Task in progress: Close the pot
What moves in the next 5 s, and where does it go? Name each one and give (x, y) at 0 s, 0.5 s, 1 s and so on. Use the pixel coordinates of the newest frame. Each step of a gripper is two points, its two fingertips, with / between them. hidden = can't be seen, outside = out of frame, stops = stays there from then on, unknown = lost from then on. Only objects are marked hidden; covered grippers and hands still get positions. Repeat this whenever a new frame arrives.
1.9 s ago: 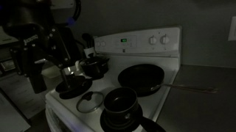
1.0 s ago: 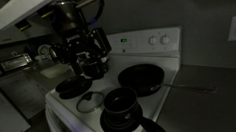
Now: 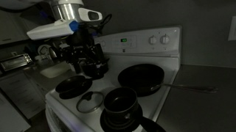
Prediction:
black two-finger gripper: (78, 73)/(98, 74) (79, 75)/(92, 79) (81, 80)/(90, 83) (82, 83)/(91, 86) (80, 86)/(89, 88) (75, 89)/(83, 91) (76, 92)/(83, 98) (81, 95)/(88, 100) (85, 97)/(93, 101) (86, 96)/(95, 100) (86, 94)/(94, 98)

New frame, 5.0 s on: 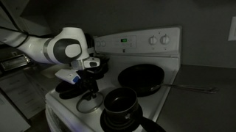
glass lid with black knob: (90, 102) (90, 102) (90, 102) (90, 102) (90, 102) (88, 101) (88, 98) (96, 90) (100, 82) (101, 77) (107, 85)
black two-finger gripper: (86, 94)/(94, 98) (86, 95)/(93, 99) (86, 95)/(91, 101) (87, 96)/(90, 102) (87, 97)/(89, 101) (85, 97)/(87, 100) (84, 94)/(87, 96) (91, 87)/(95, 87) (96, 80)/(100, 79) (96, 76)/(101, 75) (102, 83)/(107, 82)

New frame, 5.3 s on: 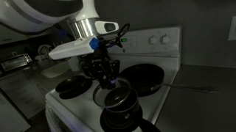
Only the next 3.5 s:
glass lid with black knob: (112, 92) (117, 95) (119, 96) (120, 98) stops
black two-finger gripper: (108, 89)/(112, 88) (112, 92)/(117, 92) (114, 93)/(120, 93) (115, 95)/(121, 94) (116, 95)/(121, 95) (110, 92)/(121, 91) (103, 88)/(121, 87) (100, 86)/(121, 84)

